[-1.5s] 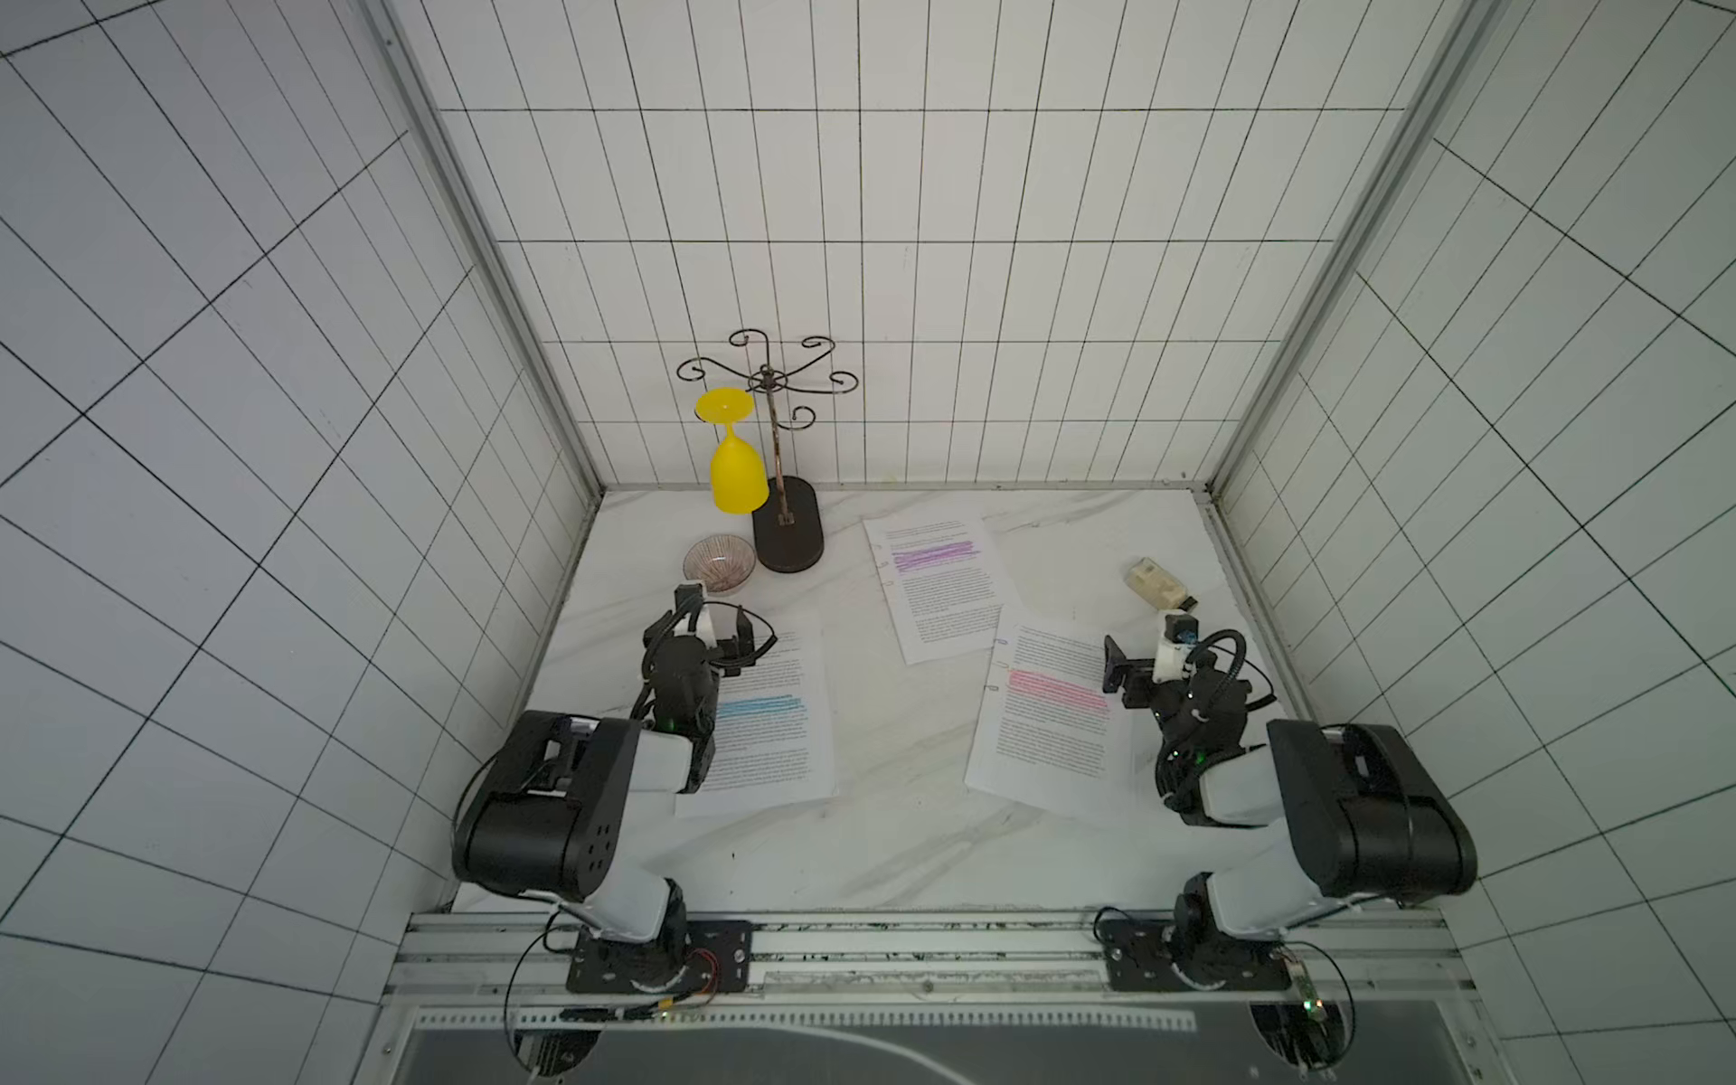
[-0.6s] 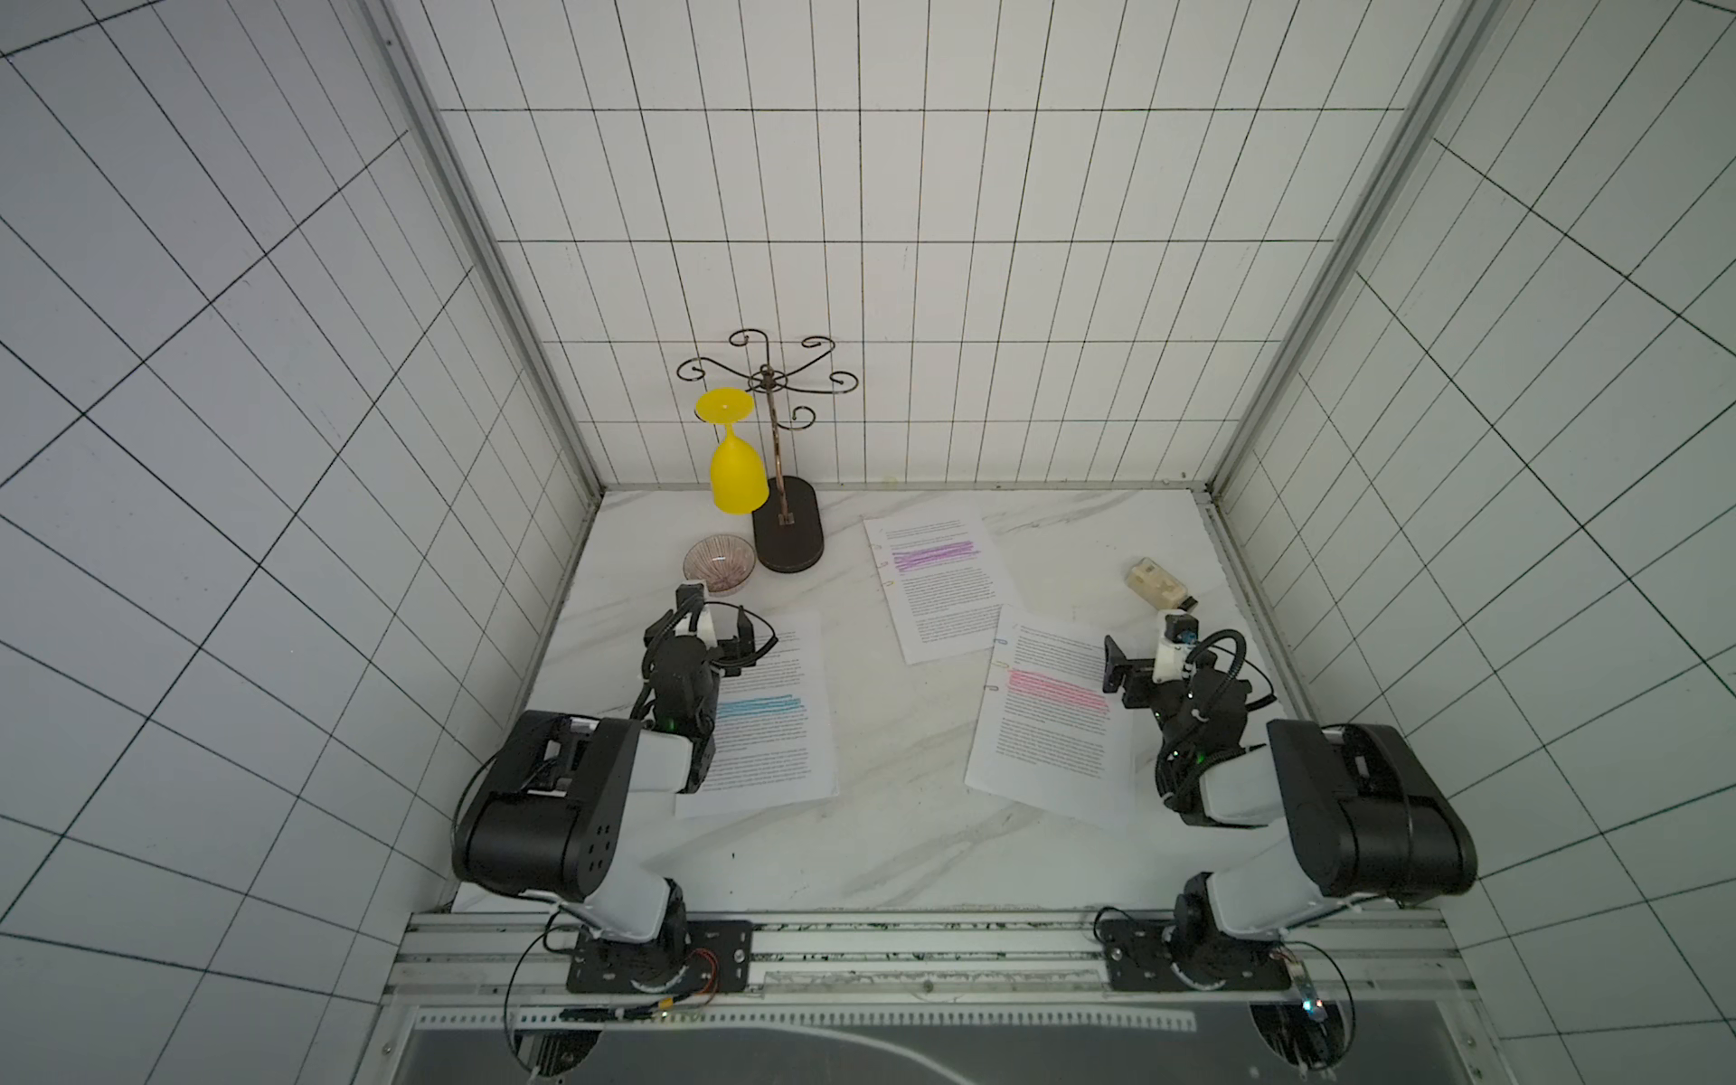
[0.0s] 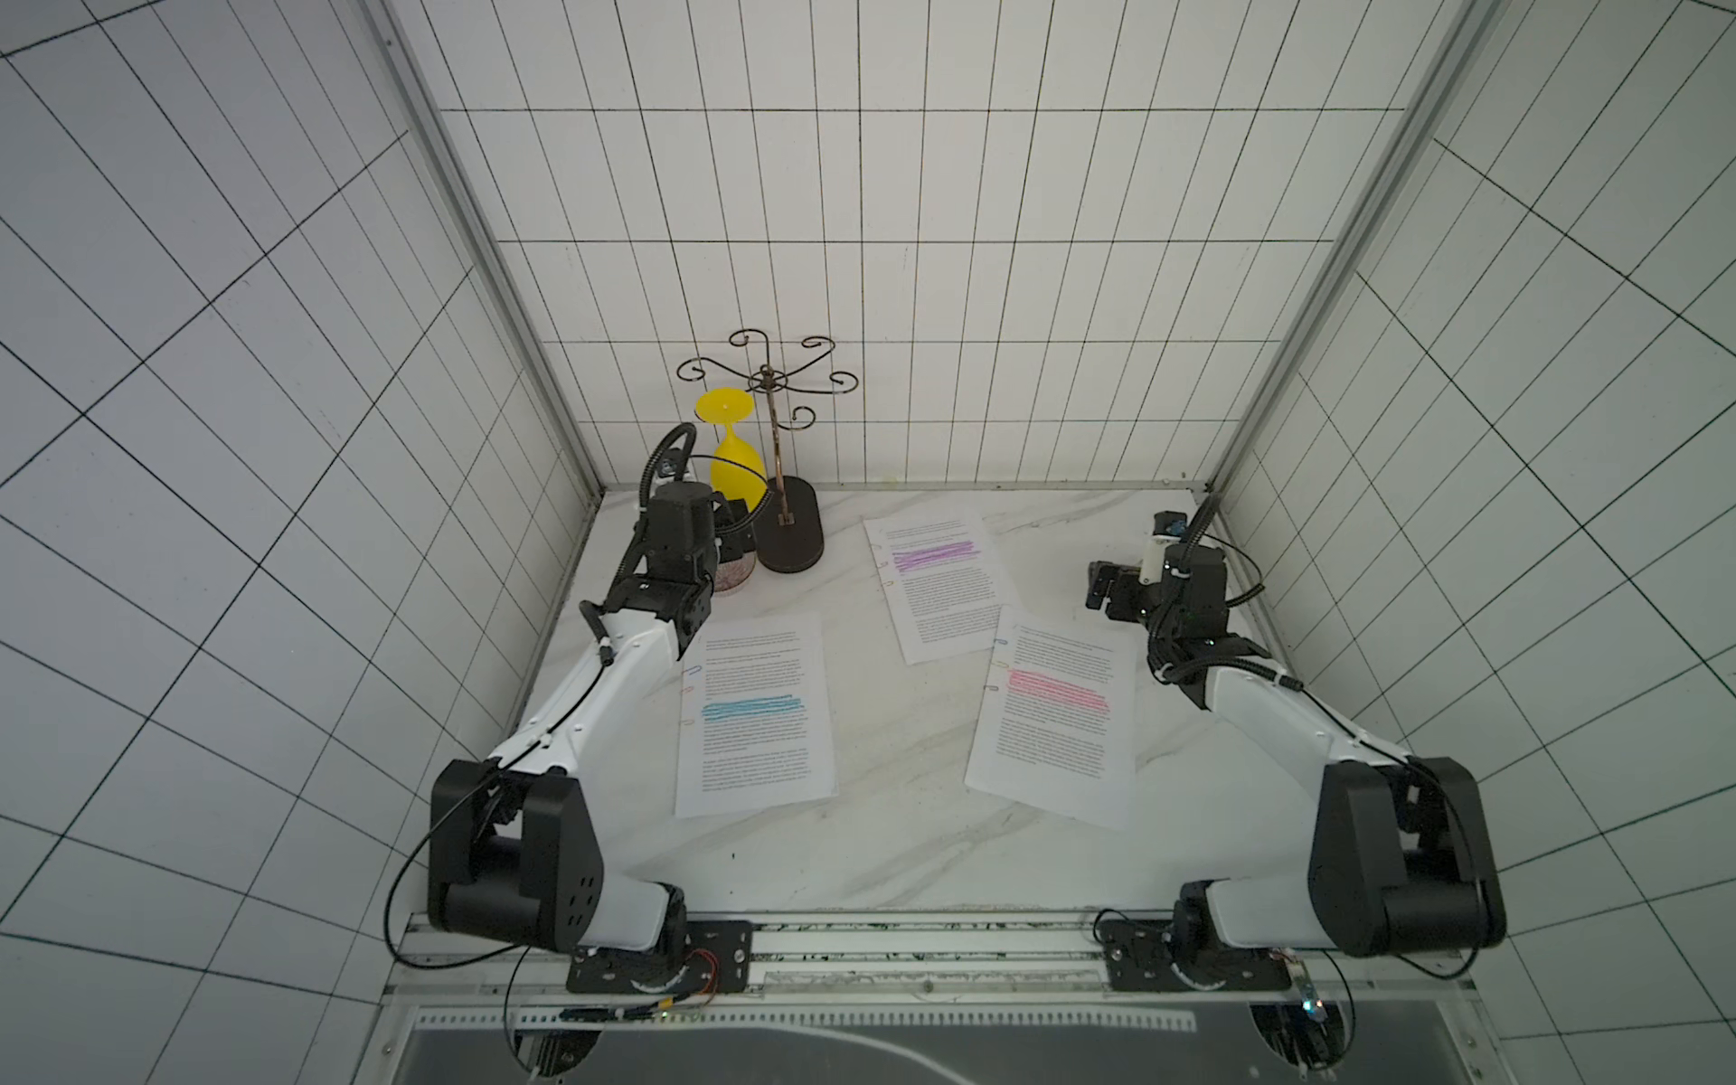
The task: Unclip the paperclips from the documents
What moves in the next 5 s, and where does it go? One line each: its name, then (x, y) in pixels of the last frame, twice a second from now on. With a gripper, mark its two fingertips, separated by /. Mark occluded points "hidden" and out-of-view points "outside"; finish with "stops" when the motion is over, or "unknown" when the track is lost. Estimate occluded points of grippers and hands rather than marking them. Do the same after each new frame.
pink-highlighted document: (1058, 713) (1058, 713) (1058, 713) (1060, 714) (1068, 720) (1061, 706) (987, 633) (917, 635) (947, 635) stops
blue paperclip: (1004, 643) hidden hidden hidden hidden hidden hidden (899, 603) (906, 605) (892, 613) (873, 597)
robot's left gripper: (674, 523)/(737, 509) (871, 650)/(928, 658) (947, 681)/(1002, 685) (980, 684)/(1034, 688) (1016, 705)/(1052, 701) (1023, 701)/(1024, 701) (977, 621)/(977, 622) (915, 636)/(916, 637) (913, 662)/(913, 663) (900, 662)/(901, 662) (893, 646)/(893, 646)
robot's right gripper: (1091, 568)/(1154, 577) (1072, 622)/(1128, 637) (1091, 642)/(1126, 658) (1088, 667)/(1125, 690) (1090, 683)/(1110, 697) (1079, 674)/(1106, 693) (1058, 599)/(1080, 600) (1007, 611)/(1017, 589) (996, 623)/(990, 595) stops

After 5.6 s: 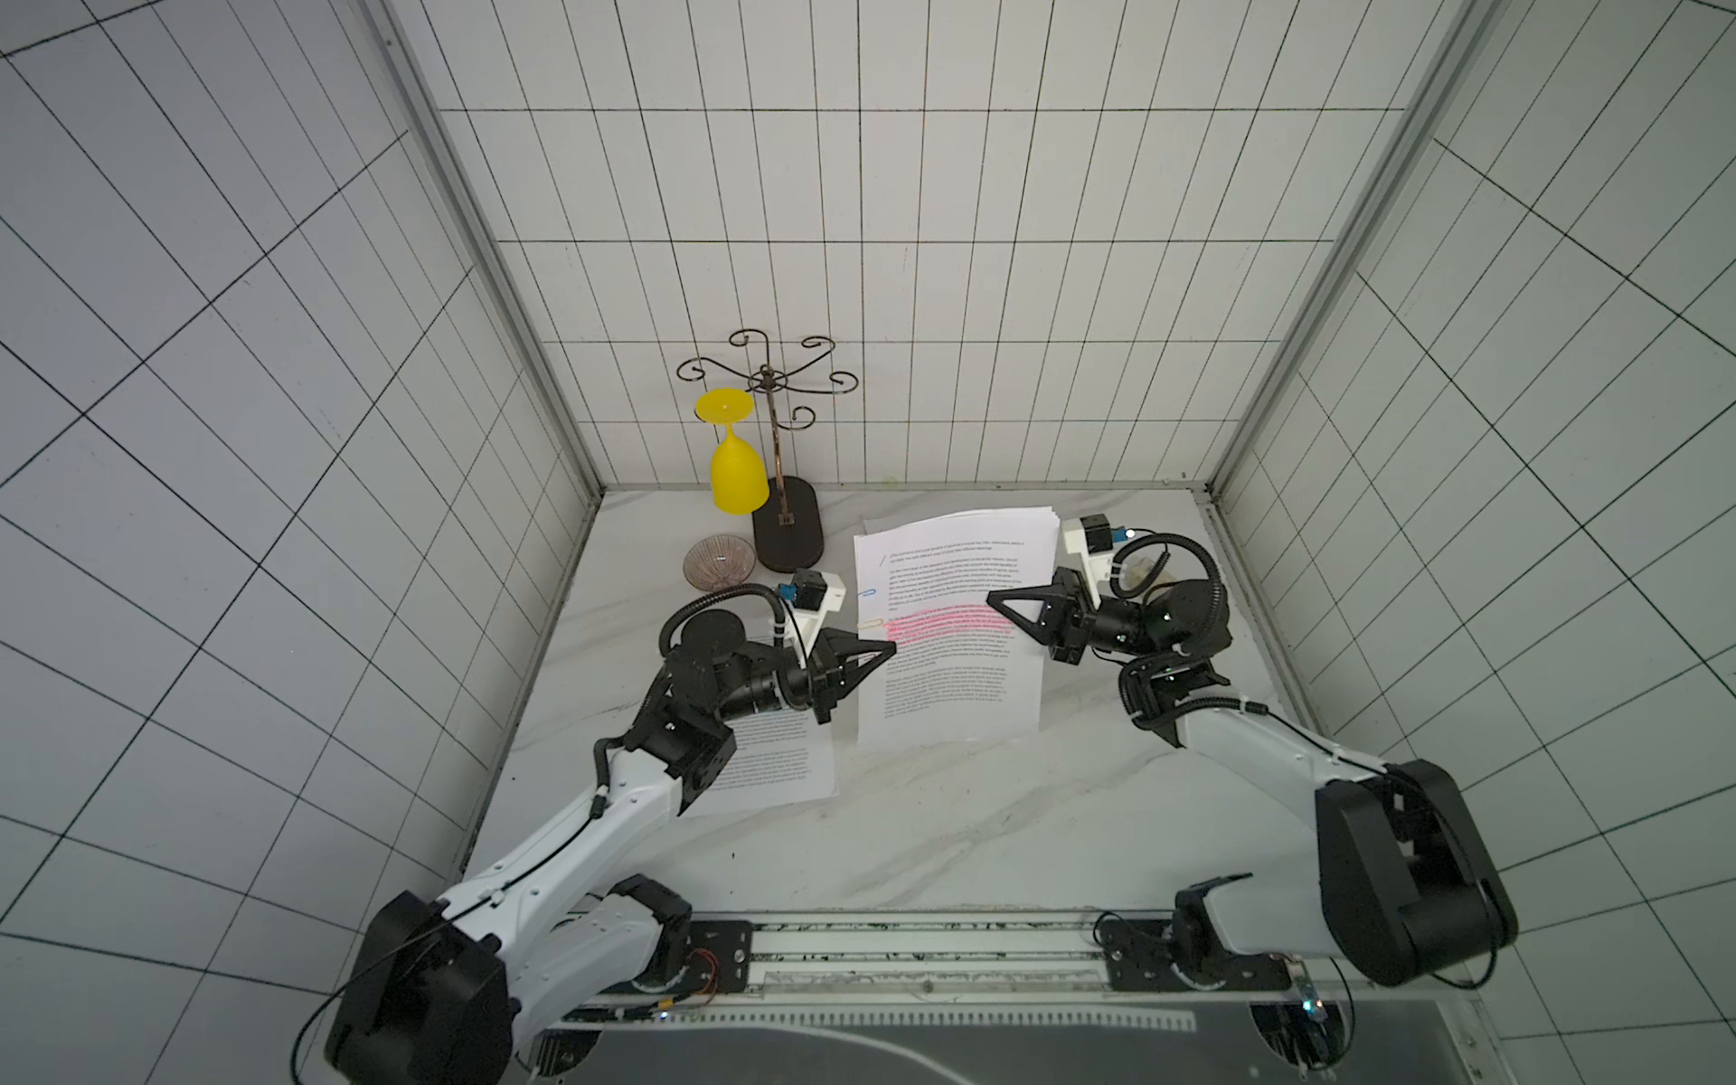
pink-highlighted document: (952, 624) (955, 665) (958, 675) (958, 673) (981, 668) (1024, 635) (1029, 595) (1030, 612) (1018, 618) (1022, 603) (1007, 597)
blue paperclip: (868, 594) (873, 632) (871, 637) (871, 636) (864, 643) (865, 680) (898, 761) stops
yellow paperclip: hidden (879, 692) (876, 699) (877, 698) (911, 681) (977, 629) (980, 602) (980, 627) (963, 634) (966, 619) (945, 612)
pink paperclip: hidden (879, 692) (876, 699) (877, 698) (911, 681) (977, 629) (980, 602) (980, 627) (963, 634) (966, 619) (944, 615)
robot's left gripper: (893, 645)/(894, 646) (894, 626)/(898, 631) (887, 633)/(888, 633) (877, 631)/(877, 632) (865, 639)/(865, 639) (871, 680)/(872, 681) (905, 760)/(907, 761) (878, 761)/(908, 774) (881, 748)/(908, 763) (871, 647)/(902, 658) (907, 581)/(936, 595)
robot's right gripper: (987, 597)/(987, 595) (982, 625)/(982, 625) (984, 636)/(984, 636) (984, 637)/(984, 636) (1002, 627)/(1002, 627) (1027, 584)/(1028, 584) (1037, 554)/(1039, 555) (1027, 577)/(1029, 577) (1020, 581)/(1021, 581) (1020, 575)/(1022, 575) (1010, 570)/(1010, 569)

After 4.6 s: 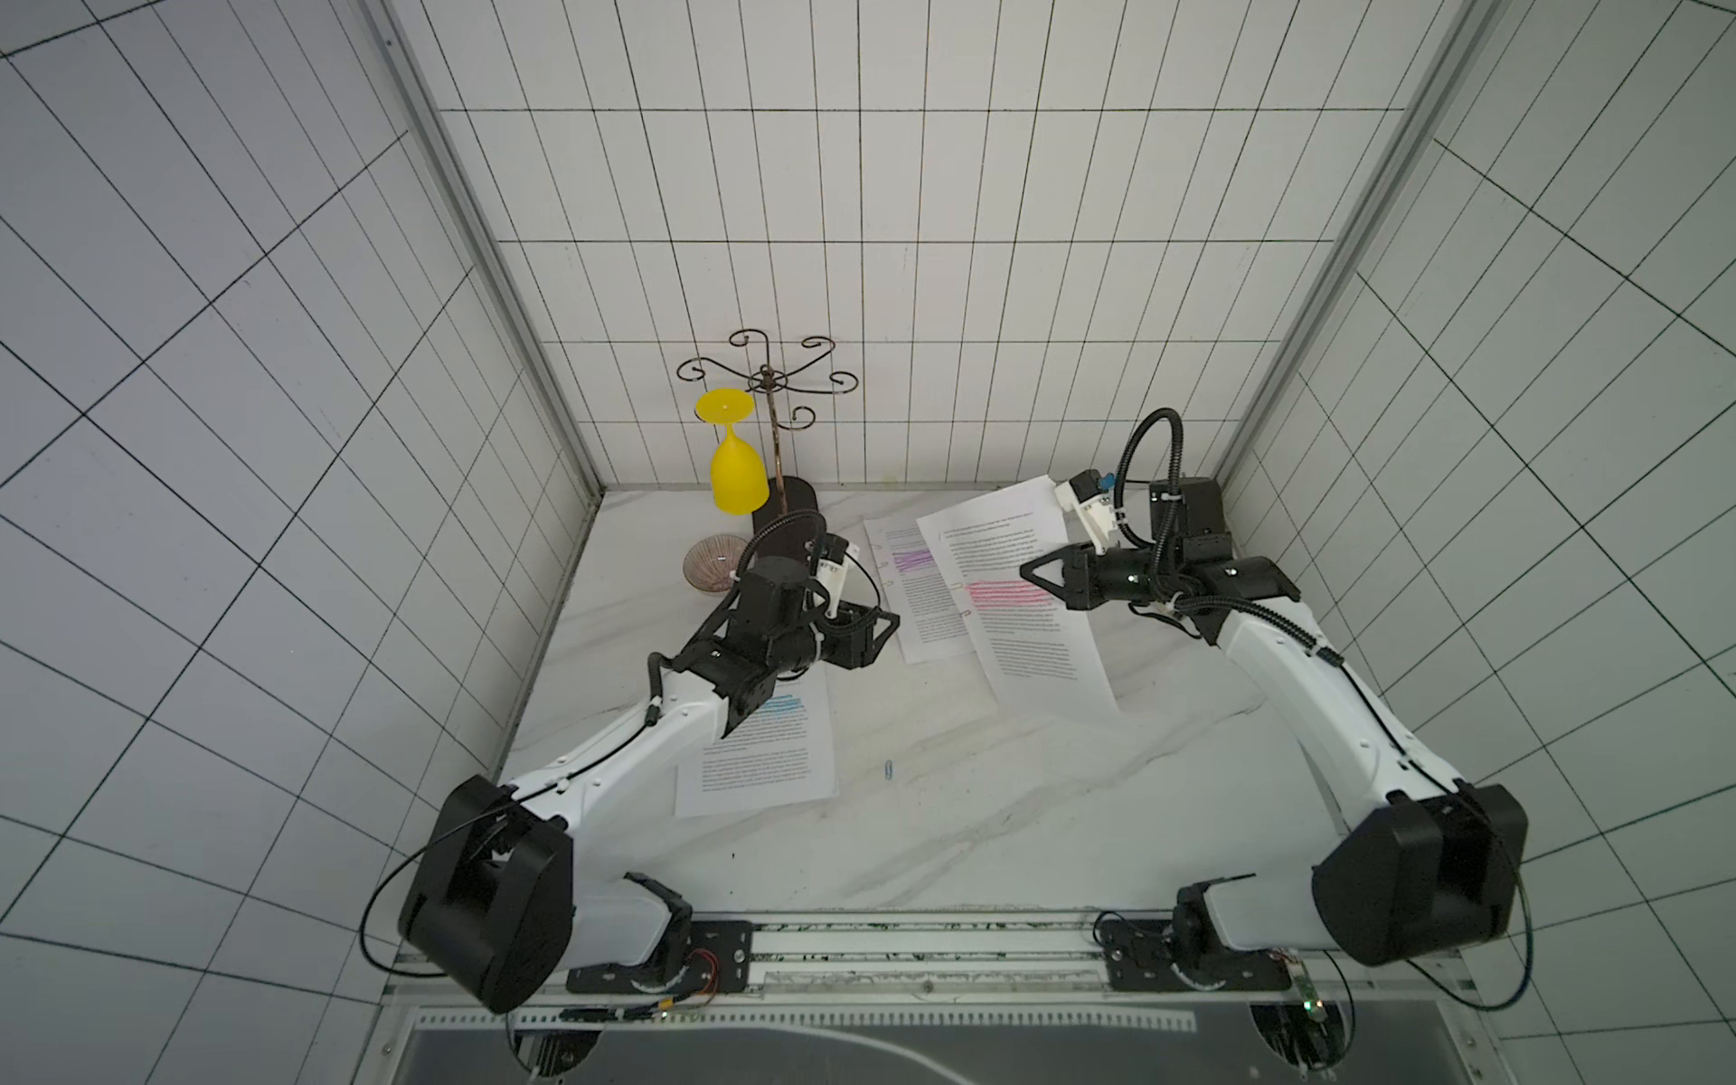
yellow paperclip: (963, 613) (940, 612) (918, 611) (907, 606) (895, 603) (875, 655) (875, 773) (867, 811) stops
pink paperclip: (963, 613) (939, 615) (916, 618) (906, 618) (927, 610) (967, 598) (974, 603) (990, 601) (984, 610) (974, 619) hidden
robot's left gripper: (865, 612)/(898, 621) (913, 576)/(940, 592) (931, 586)/(937, 593) (910, 582)/(911, 583) (909, 593)/(910, 593) (871, 631)/(871, 631) (866, 801)/(867, 801) (845, 803)/(879, 816) (848, 787)/(881, 803) (875, 716)/(910, 737) (920, 620)/(948, 644)
robot's right gripper: (1019, 572)/(1020, 572) (1008, 575)/(1009, 574) (1006, 570)/(1007, 569) (1008, 568)/(1009, 566) (1020, 573)/(1021, 572) (1057, 566)/(1059, 566) (1059, 572)/(1060, 571) (1058, 573)/(1059, 572) (1051, 582)/(1052, 582) (1049, 590)/(1050, 589) (1035, 598)/(1036, 597)

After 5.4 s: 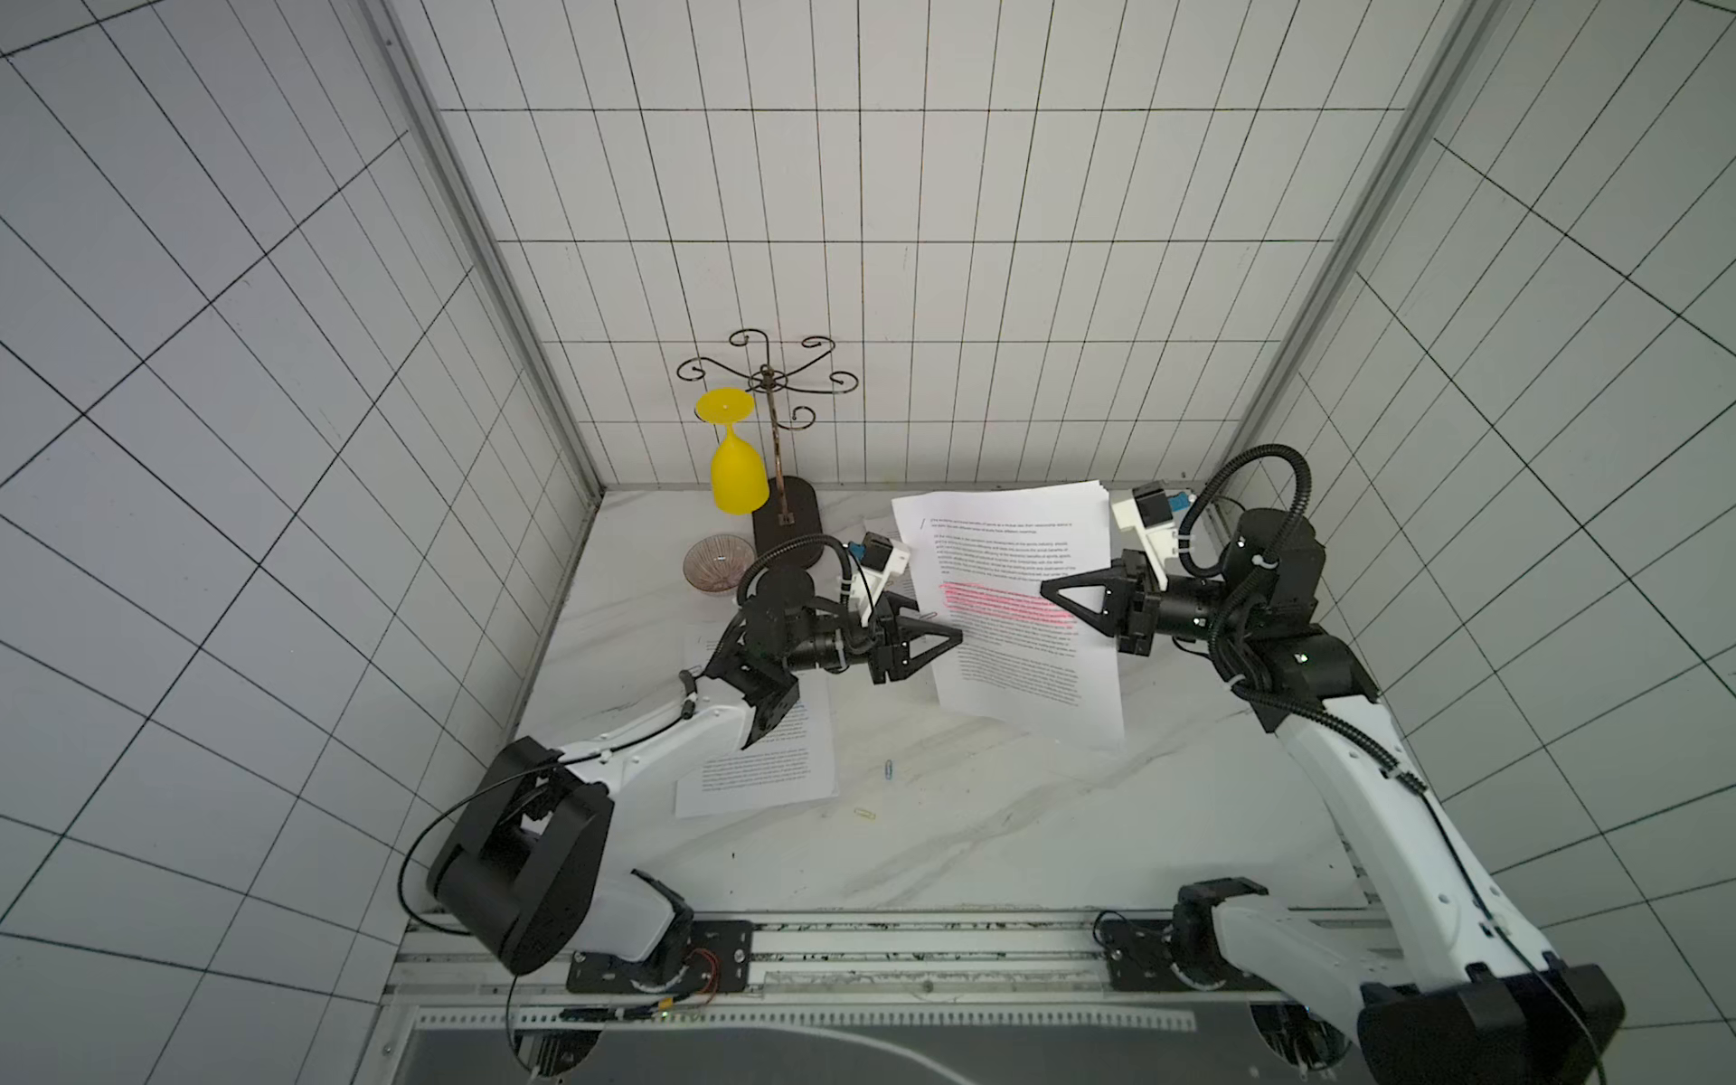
pink-highlighted document: (1015, 608) (1009, 605) (1010, 612) (1021, 612) (1059, 590) (1050, 599) (1051, 623) (1074, 666) (1097, 692) (1101, 705) (1101, 705)
pink paperclip: hidden hidden (920, 622) (916, 635) (887, 681) (876, 748) (866, 800) stops
robot's left gripper: (950, 617)/(960, 635) (936, 615)/(942, 624) (932, 618)/(932, 619) (919, 626)/(919, 627) (894, 697)/(894, 697) (870, 785)/(872, 786) (853, 771)/(878, 783) (867, 695)/(893, 708) (869, 656)/(895, 664) (869, 646)/(897, 654) (874, 583)/(919, 580)
robot's right gripper: (1040, 589)/(1040, 588) (1039, 588)/(1039, 587) (1038, 593)/(1038, 592) (1051, 583)/(1051, 582) (1066, 568)/(1066, 567) (1064, 575)/(1065, 575) (1067, 586)/(1068, 586) (1091, 627)/(1092, 628) (1144, 638)/(1151, 640) (1148, 649)/(1191, 663) (1040, 600)/(1077, 608)

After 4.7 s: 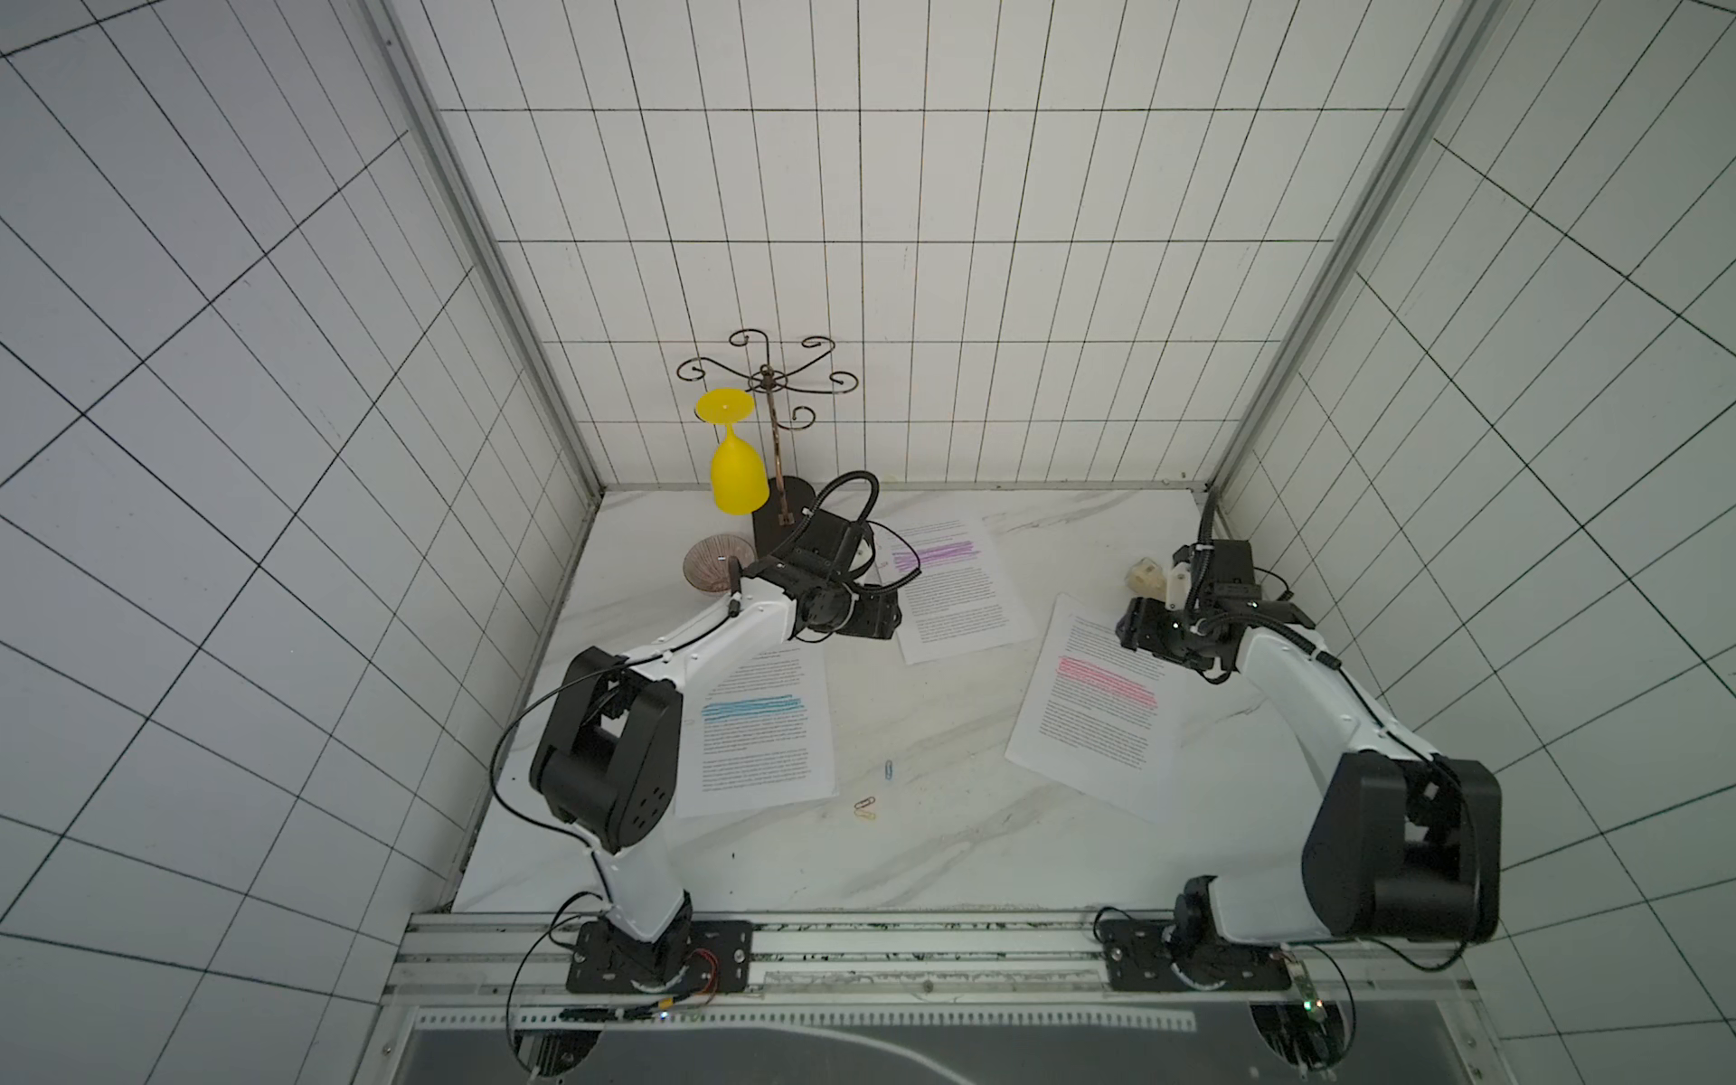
purple-highlighted document: (944, 580) (947, 580) (954, 580) (964, 580) (965, 582) (957, 585) (903, 584) stops
robot's left gripper: (856, 616)/(900, 620) (876, 595)/(920, 590) (885, 587)/(928, 577) (914, 605)/(953, 586) (918, 605)/(936, 597) (908, 617)/(908, 617) (883, 597)/(884, 597) (791, 567)/(841, 568) (803, 585)/(854, 588) (842, 596)/(891, 591) (872, 586)/(904, 567)
robot's right gripper: (1113, 629)/(1155, 643) (1027, 599)/(1062, 607) (994, 603)/(1027, 608) (984, 611)/(1016, 611) (981, 613)/(1012, 614) (979, 611)/(1009, 613) (993, 605)/(1027, 606) (963, 622)/(992, 621) (957, 626)/(975, 624) stops

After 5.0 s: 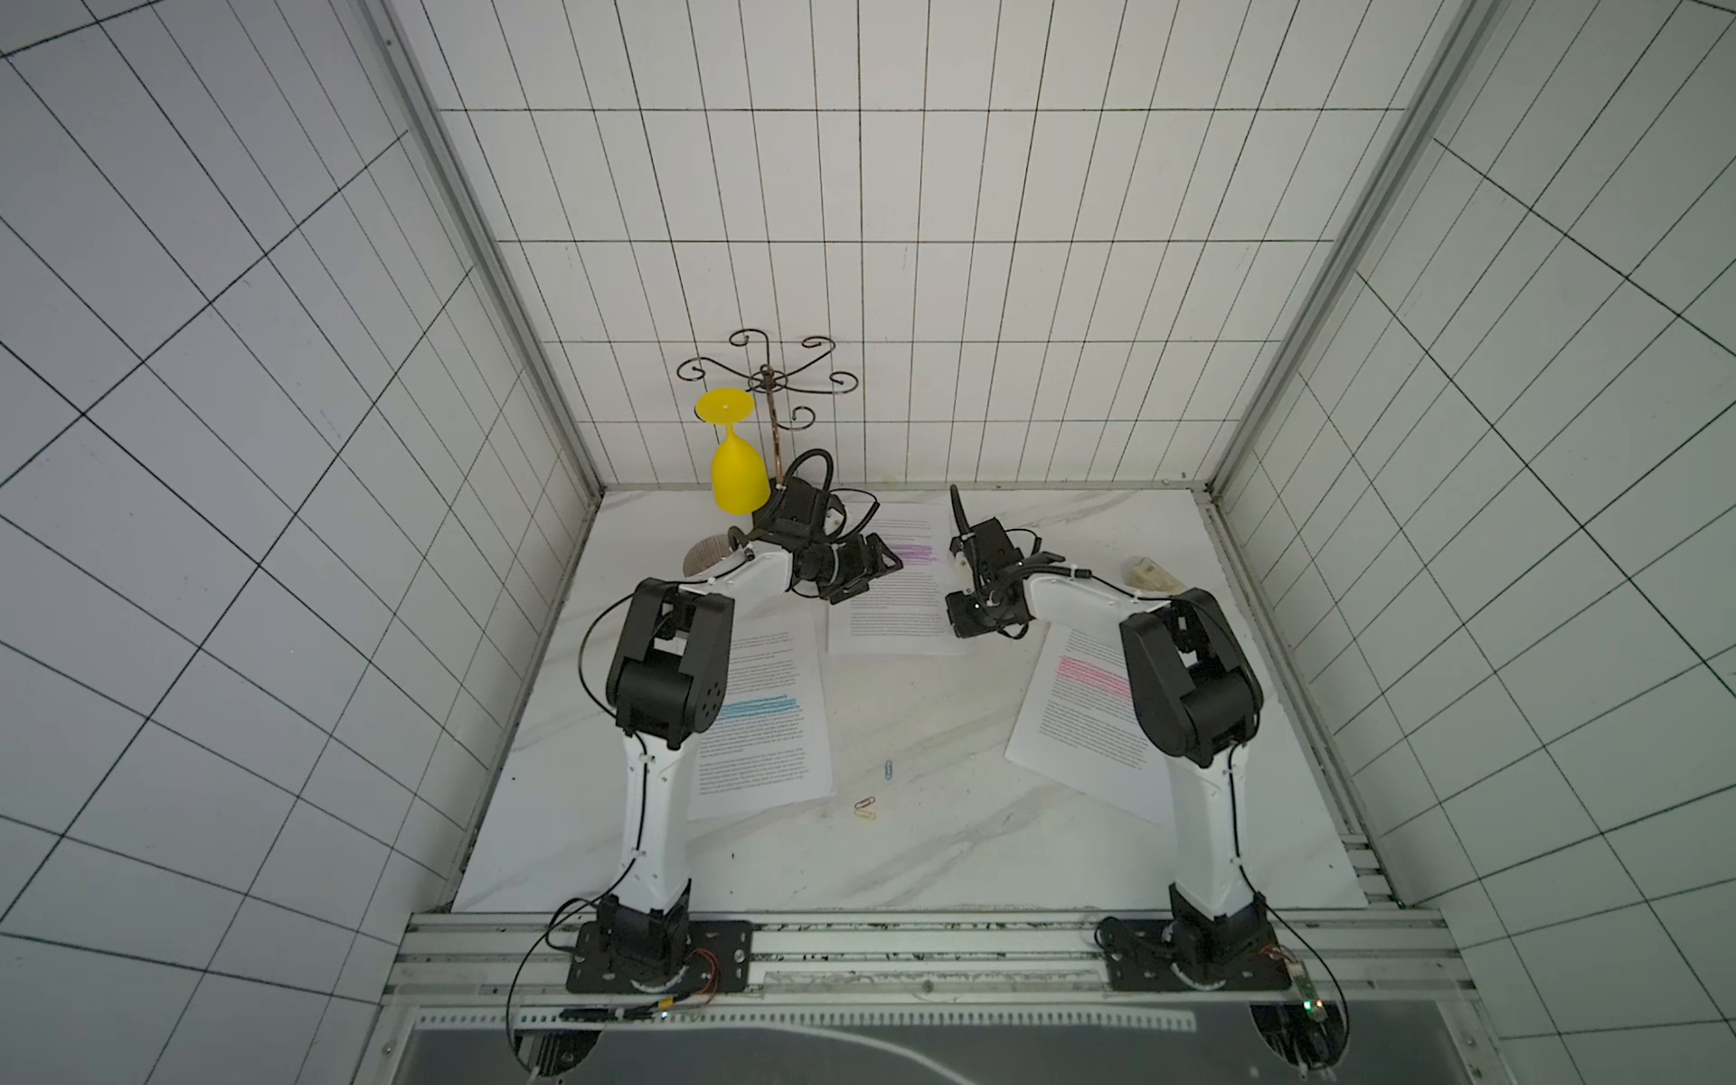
robot's left gripper: (872, 586)/(904, 567) (839, 598)/(882, 590) (808, 566)/(860, 562) (825, 584)/(878, 582) (841, 593)/(885, 582) (863, 598)/(874, 593) (852, 601)/(852, 601) (791, 576)/(830, 573) (786, 579)/(829, 578) (816, 572)/(854, 568) (835, 586)/(866, 579)
robot's right gripper: (954, 625)/(966, 622) (951, 624)/(963, 621) (950, 625)/(962, 622) (946, 627)/(957, 624) (947, 629)/(958, 626) (947, 629)/(958, 626) (951, 634)/(961, 630) (942, 633)/(955, 629) (927, 646)/(937, 645) stops

